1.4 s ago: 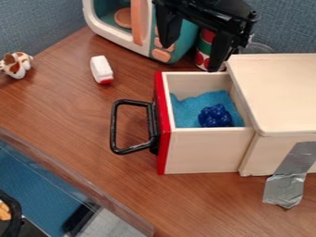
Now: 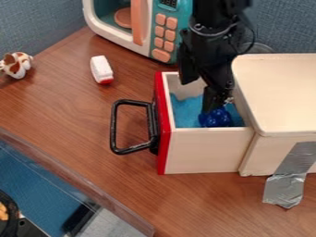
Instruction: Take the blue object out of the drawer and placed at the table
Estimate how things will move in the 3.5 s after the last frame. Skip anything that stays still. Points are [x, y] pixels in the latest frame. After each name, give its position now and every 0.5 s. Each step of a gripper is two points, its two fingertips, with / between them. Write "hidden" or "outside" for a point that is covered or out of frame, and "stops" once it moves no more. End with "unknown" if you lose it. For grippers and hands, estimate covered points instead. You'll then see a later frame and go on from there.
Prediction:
blue toy berry: [215, 118] [215, 118] [215, 118] [214, 119] [219, 103] [155, 72] [91, 72] [38, 110]
black robot gripper: [185, 83]/[207, 112] [192, 91]/[215, 120] [192, 100]/[216, 130] [190, 111]/[211, 133] [192, 95]/[209, 114] [129, 66]/[150, 82] [65, 69]/[90, 81] [13, 112]/[40, 118]

